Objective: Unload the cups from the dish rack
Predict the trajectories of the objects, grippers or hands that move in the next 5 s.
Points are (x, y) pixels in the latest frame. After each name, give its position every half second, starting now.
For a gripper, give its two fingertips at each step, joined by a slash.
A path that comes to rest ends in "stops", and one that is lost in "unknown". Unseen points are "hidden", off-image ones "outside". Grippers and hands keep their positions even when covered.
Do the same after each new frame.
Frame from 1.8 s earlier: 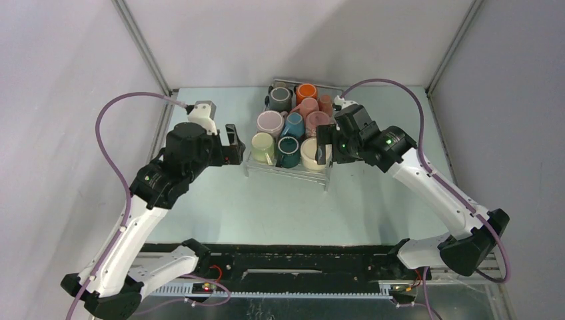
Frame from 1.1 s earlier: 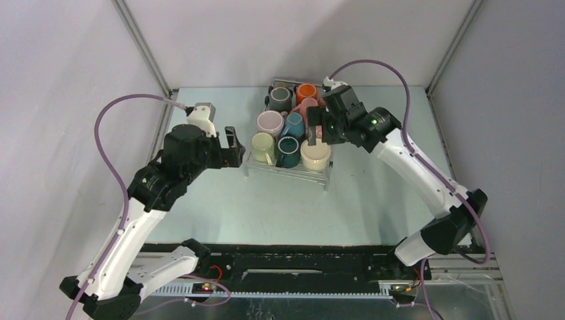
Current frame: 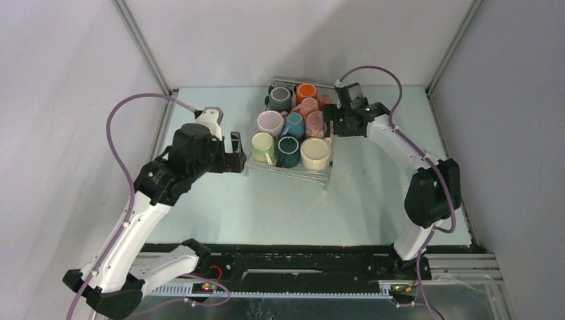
robot's right gripper: (326, 134)/(348, 133) (334, 126)/(353, 126) (315, 113)/(339, 111) (308, 119)/(330, 115) (304, 118)/(326, 113) (297, 121)/(319, 116) (303, 120)/(326, 115) (307, 122)/(329, 117) stops

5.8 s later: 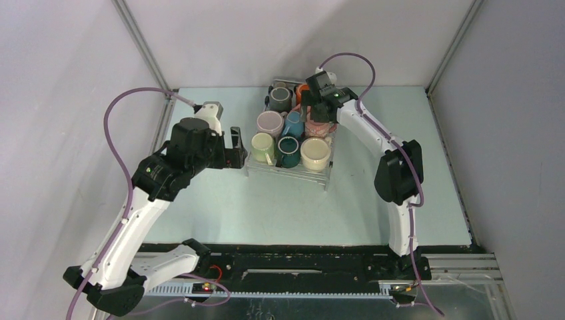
robot's right gripper: (306, 119)/(330, 120) (305, 121)/(329, 122) (306, 115)/(330, 115) (331, 108)/(354, 109) (334, 120)/(354, 118) (333, 121)/(350, 117) (332, 120)/(350, 115) (330, 116)/(348, 113) (331, 106)/(349, 105) (331, 127)/(350, 129) (326, 134)/(344, 136)

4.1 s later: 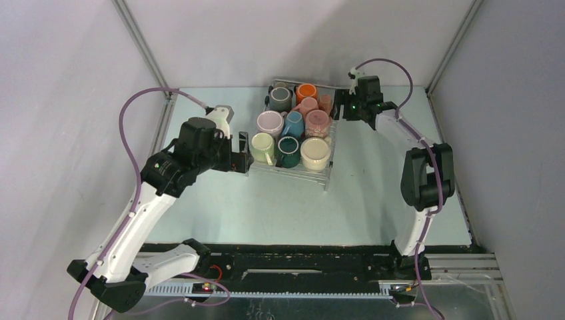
robot's left gripper: (226, 155)/(252, 159) (226, 154)/(253, 158) (226, 155)/(252, 158) (227, 154)/(253, 158) (229, 156)/(255, 159) (235, 156)/(260, 158) (247, 158)/(270, 155) (258, 154)/(274, 151) (262, 159)/(272, 156) (265, 160)/(271, 158) (267, 158)/(270, 158)
robot's right gripper: (332, 114)/(350, 114) (330, 129)/(348, 130) (326, 134)/(344, 136) (329, 137)/(347, 139) (327, 139)/(345, 141) (324, 135)/(342, 138) (329, 126)/(348, 129) (329, 121)/(349, 123) (330, 123)/(350, 124) (328, 128)/(348, 128) (327, 129)/(347, 129)

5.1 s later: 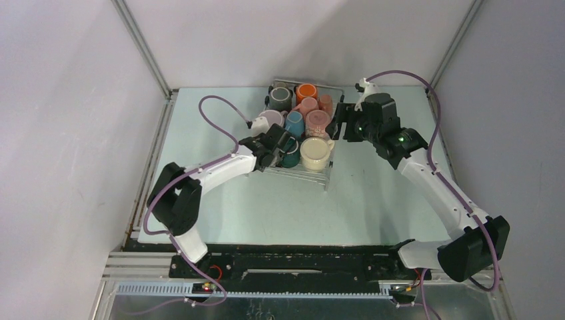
light green mug: hidden hidden (264, 144) (266, 141) (276, 124) (286, 115) (294, 109) (303, 104) (307, 103) (308, 113) (320, 120)
robot's left gripper: (267, 158)/(269, 157) (263, 153)/(266, 152) (260, 150)/(263, 149) (260, 151)/(263, 150) (274, 134)/(277, 133) (287, 127)/(289, 126) (298, 123)/(300, 122) (305, 119)/(306, 117) (306, 118)/(308, 116) (301, 128)/(312, 113) (288, 134)/(305, 125)
robot's right gripper: (326, 129)/(347, 129) (324, 129)/(344, 128) (319, 127)/(339, 127) (311, 125)/(329, 127) (308, 124)/(321, 130) (306, 118)/(313, 126) (307, 107)/(309, 114) (311, 103)/(309, 106) (311, 101)/(311, 101) (308, 109)/(308, 109) (319, 113)/(319, 113)

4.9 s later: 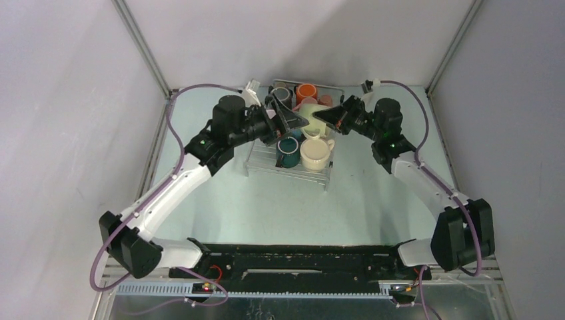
light green mug: (313, 119) (364, 122) (378, 127) (379, 126) (378, 126) (378, 126) (378, 126) (378, 126) hidden hidden hidden
robot's left gripper: (292, 133)/(307, 122) (268, 142)/(288, 140) (265, 158)/(287, 161) (263, 160)/(284, 164) (263, 162)/(284, 166) (263, 162)/(285, 167) (261, 163)/(283, 167) (260, 156)/(284, 161) (268, 154)/(288, 161) (273, 157)/(284, 161) (277, 160)/(283, 162)
robot's right gripper: (315, 114)/(315, 114) (362, 113)/(362, 113) (372, 129)/(372, 129) (372, 122)/(372, 122) (370, 124)/(370, 124) (366, 123)/(374, 124) (368, 113)/(391, 117) (368, 112)/(393, 120) (351, 125)/(376, 131) (349, 130)/(374, 135) (346, 132)/(371, 137)

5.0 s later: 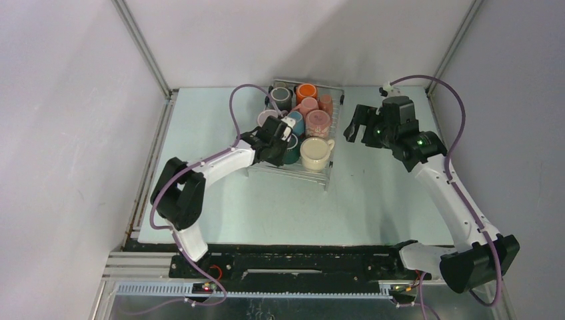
dark teal mug: (288, 149) (286, 145) (285, 142) (292, 135) (305, 122) (315, 112) (317, 113) (318, 119) (340, 122) (376, 118) (413, 114)
robot's left gripper: (279, 159)/(282, 161) (276, 158)/(278, 159) (274, 153)/(276, 153) (285, 148)/(288, 148) (301, 138)/(303, 138) (310, 129)/(312, 129) (314, 132)/(315, 132) (306, 138)/(316, 134) (282, 146)/(299, 149) (272, 150)/(290, 158) (270, 153)/(288, 162)
robot's right gripper: (346, 133)/(371, 137) (342, 134)/(367, 138) (335, 131)/(358, 136) (315, 129)/(330, 134) (312, 121)/(318, 125) (315, 115)/(315, 118) (315, 113)/(314, 113) (309, 118)/(309, 118) (337, 120)/(339, 121) (394, 130)/(395, 131) (405, 114)/(406, 115)

